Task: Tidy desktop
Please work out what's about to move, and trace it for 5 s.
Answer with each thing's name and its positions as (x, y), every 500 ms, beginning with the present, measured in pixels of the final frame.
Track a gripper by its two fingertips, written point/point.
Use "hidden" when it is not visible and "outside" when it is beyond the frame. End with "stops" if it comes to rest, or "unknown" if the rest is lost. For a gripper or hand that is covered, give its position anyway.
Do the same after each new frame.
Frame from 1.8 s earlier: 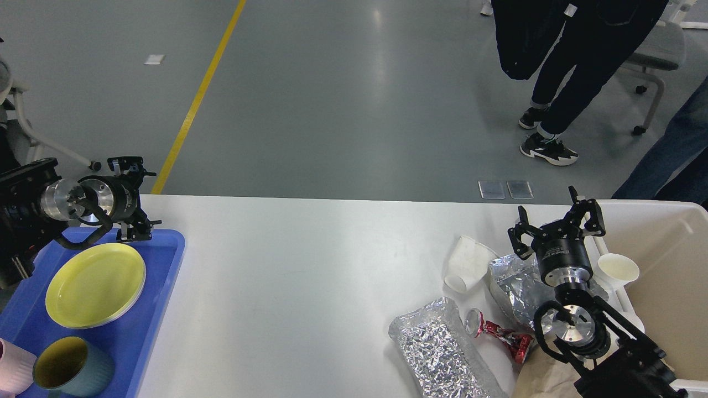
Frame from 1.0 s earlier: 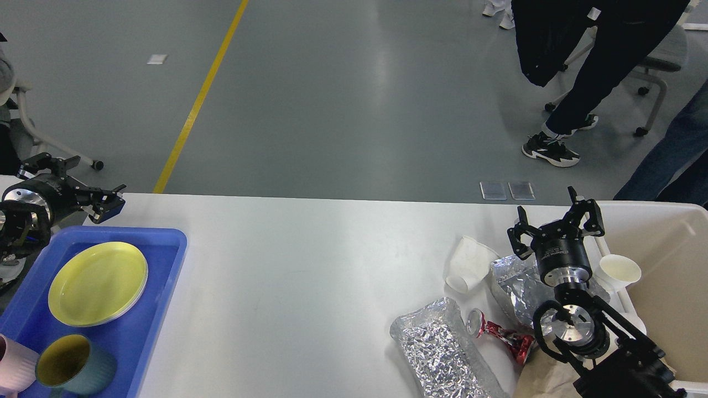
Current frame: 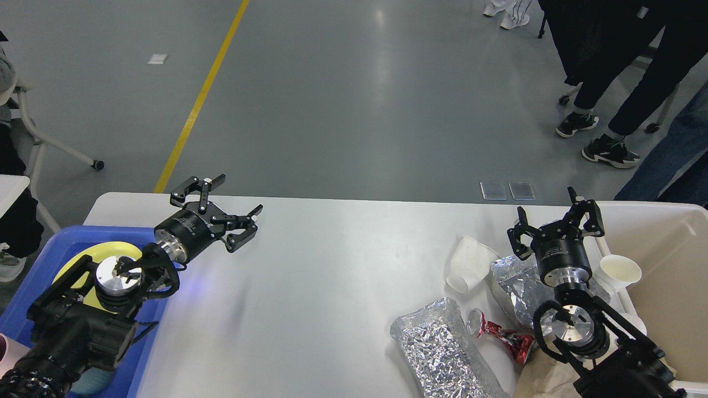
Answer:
robot's left gripper: (227, 179)/(260, 206) (223, 188)/(257, 214) (188, 182)/(231, 200) (179, 183)/(223, 198) stops
robot's right gripper: (566, 185)/(520, 204) (566, 185)/(520, 203) (566, 185)/(520, 203) (566, 185)/(520, 204) (565, 185)/(519, 204) (563, 181)/(518, 200) (704, 90)/(640, 112) outside (657, 6)/(636, 56) (516, 51)/(544, 80) (436, 121)/(470, 142)

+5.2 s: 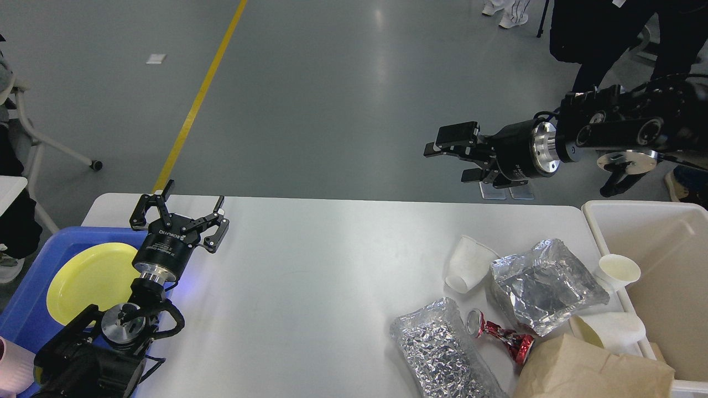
brown paper bag: (586, 369) (586, 369) (586, 369) (586, 369) (586, 369) (586, 369) (586, 369) (583, 369) (581, 375) (581, 381) (584, 384)
robot's right gripper: (422, 158)/(457, 181) (463, 229)/(510, 249) (470, 220)/(515, 244) (472, 222)/(516, 248) (454, 276)/(500, 296) (488, 322)/(535, 347) (558, 319)/(592, 364) (589, 332)/(616, 382) (600, 378)/(605, 390) (595, 383)/(595, 383) outside

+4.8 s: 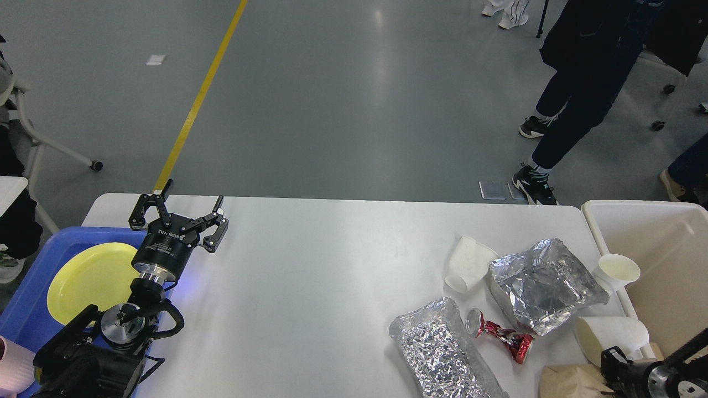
brown paper bag: (584, 384) hidden (644, 249) (512, 245) (549, 186) (648, 212) (677, 287) (664, 293) (650, 337) stops
white paper cup with thin lines: (614, 275) (614, 275) hidden (614, 275) (614, 275) (614, 275) (621, 298) (625, 305) stops
robot's right gripper: (603, 389)/(603, 389) outside (645, 221)/(645, 221) (475, 205)/(475, 205) (531, 175)/(531, 175) (654, 198)/(654, 198) (701, 263)/(701, 263) (673, 257)/outside (642, 148)/(676, 176) (521, 89)/(553, 119) (479, 205)/(521, 226)

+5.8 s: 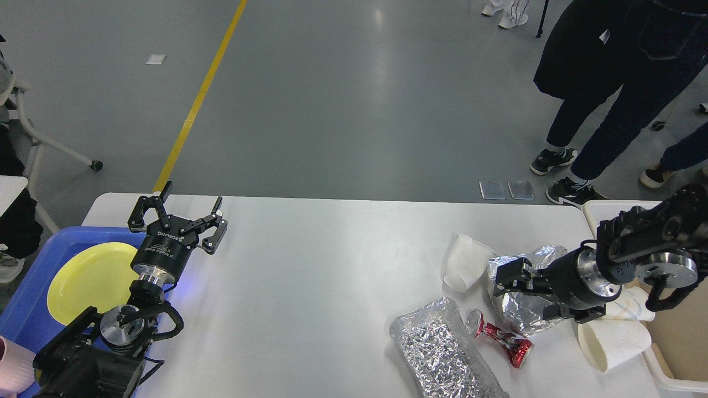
white paper cup: (613, 344) (613, 344) (613, 344) (612, 345) (613, 352) (618, 360) (636, 359) (650, 311) (571, 247) (536, 233) (613, 233)
robot's right gripper: (496, 294)/(542, 315) (573, 305)/(619, 332) (598, 321)/(641, 353) (606, 315)/(644, 351) (601, 327)/(637, 365) (615, 350)/(621, 356) (625, 355)/(625, 355) (658, 328)/(658, 328) (544, 212)/(544, 212) (489, 246)/(489, 246) (638, 217)/(638, 217)

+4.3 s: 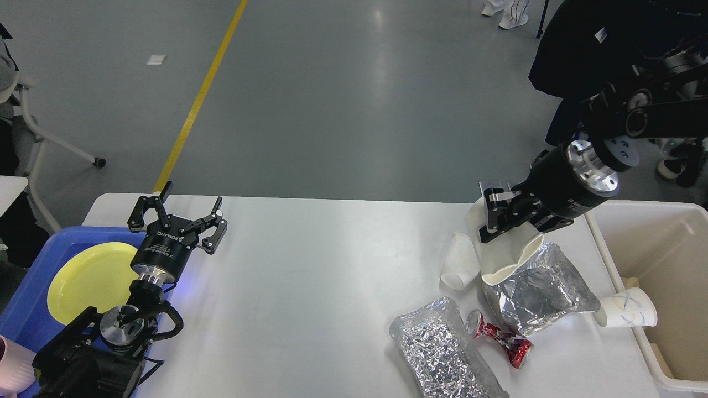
white paper cup: (506, 241) (567, 225) (660, 242) (683, 258) (677, 292) (659, 358) stops
robot's right gripper: (485, 239)/(485, 239) (557, 219)/(557, 219) (676, 229)/(676, 229) (671, 244)/outside (670, 244)/outside (616, 193)/(655, 216) (526, 145)/(560, 172) (480, 242)/(526, 264) (564, 273)/(611, 300) (603, 276)/(636, 316) (602, 295)/(632, 336)

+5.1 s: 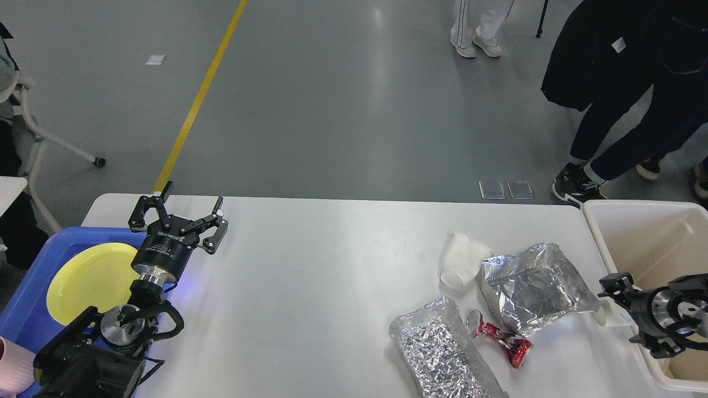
white paper cup with thin lines: (625, 308) (624, 308) (623, 305) (613, 271) (582, 222) (509, 205) (529, 205) (663, 206) (672, 236) (648, 262) (653, 312)
robot's right gripper: (601, 296)/(630, 337) (594, 299)/(616, 332) (608, 309)/(608, 309) (604, 292)/(604, 292) (582, 212)/(582, 212) (499, 215)/(499, 215) (508, 222)/(508, 222) (646, 214)/(646, 214) (659, 241)/(664, 243) (645, 233)/(689, 259) (641, 231)/(684, 256)

